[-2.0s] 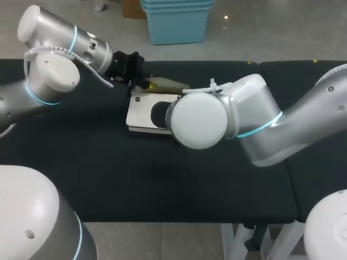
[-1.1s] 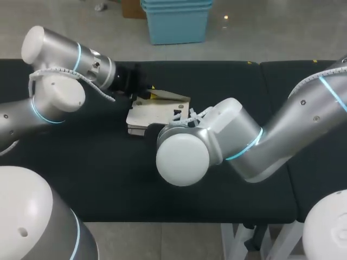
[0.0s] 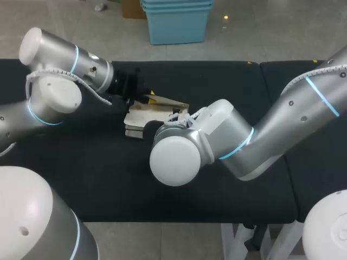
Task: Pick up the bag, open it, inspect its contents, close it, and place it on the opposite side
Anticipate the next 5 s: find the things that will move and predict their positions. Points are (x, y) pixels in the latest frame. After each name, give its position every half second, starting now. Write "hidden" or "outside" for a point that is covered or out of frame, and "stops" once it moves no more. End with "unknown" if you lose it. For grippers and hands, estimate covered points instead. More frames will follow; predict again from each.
robot's left gripper: (153, 98) (150, 103) (147, 98) (148, 109) (148, 111) (146, 109) (148, 107) (148, 109) stops

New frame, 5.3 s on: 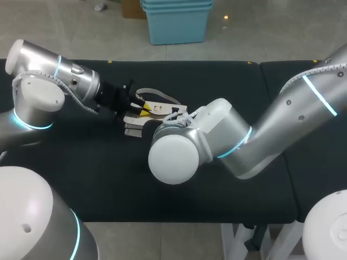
robot's left gripper: (147, 110) (148, 101) (144, 94) (135, 93) (140, 88) (135, 86) (133, 91) (131, 95) (131, 104) (128, 105) (129, 106)
robot's right gripper: (172, 127) (172, 127) (172, 122) (183, 107) (187, 104) (199, 95) (203, 98) (201, 101) (199, 107) (190, 108) (188, 112)

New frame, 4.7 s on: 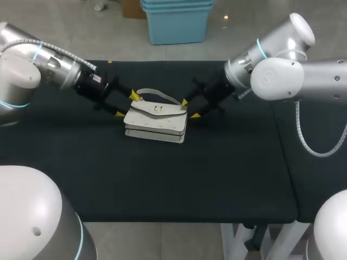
white handbag: (156, 119) (156, 119) (156, 119) (155, 119) (155, 120) (155, 119) (156, 119) (155, 119) (151, 117) (135, 112) (108, 101)
robot's left gripper: (129, 105) (130, 106) (131, 108) (132, 109) (132, 109) (131, 108) (129, 112) (128, 114) (126, 112) (106, 103) (81, 93)
robot's right gripper: (190, 111) (188, 113) (185, 115) (184, 116) (186, 116) (188, 114) (199, 112) (211, 109) (211, 108) (235, 95) (254, 85)

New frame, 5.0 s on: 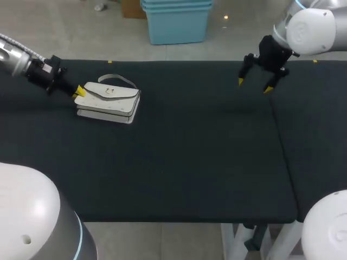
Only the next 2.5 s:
white handbag: (108, 101) (93, 92) (80, 84) (73, 80) stops
robot's left gripper: (81, 93) (65, 86) (52, 79) (45, 77) (40, 79) (33, 76)
robot's right gripper: (254, 85) (254, 85) (268, 78) (269, 78) (269, 78) (273, 77)

